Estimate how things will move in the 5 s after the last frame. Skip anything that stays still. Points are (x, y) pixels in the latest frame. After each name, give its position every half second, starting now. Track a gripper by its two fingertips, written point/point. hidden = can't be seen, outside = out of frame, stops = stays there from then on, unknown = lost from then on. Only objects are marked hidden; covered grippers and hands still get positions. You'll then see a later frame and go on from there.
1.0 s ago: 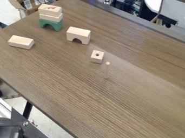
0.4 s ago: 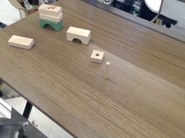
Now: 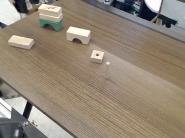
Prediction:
plain rectangular wooden block: (21, 42) (21, 42) (21, 42) (21, 41) (21, 39) (22, 37) (37, 1) hidden (48, 0) (49, 1) (49, 2)
black robot gripper: (24, 13)/(35, 3) (22, 34)/(32, 23) (18, 40)/(28, 29) (17, 40)/(26, 30) (16, 41)/(24, 31) (15, 41)/(22, 32) (31, 7)/(36, 0) outside (43, 3)/(48, 0) (43, 4)/(49, 0) (43, 5)/(49, 0)

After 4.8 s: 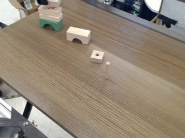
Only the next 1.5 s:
plain rectangular wooden block: (49, 1) (49, 4) (49, 5) (49, 5)

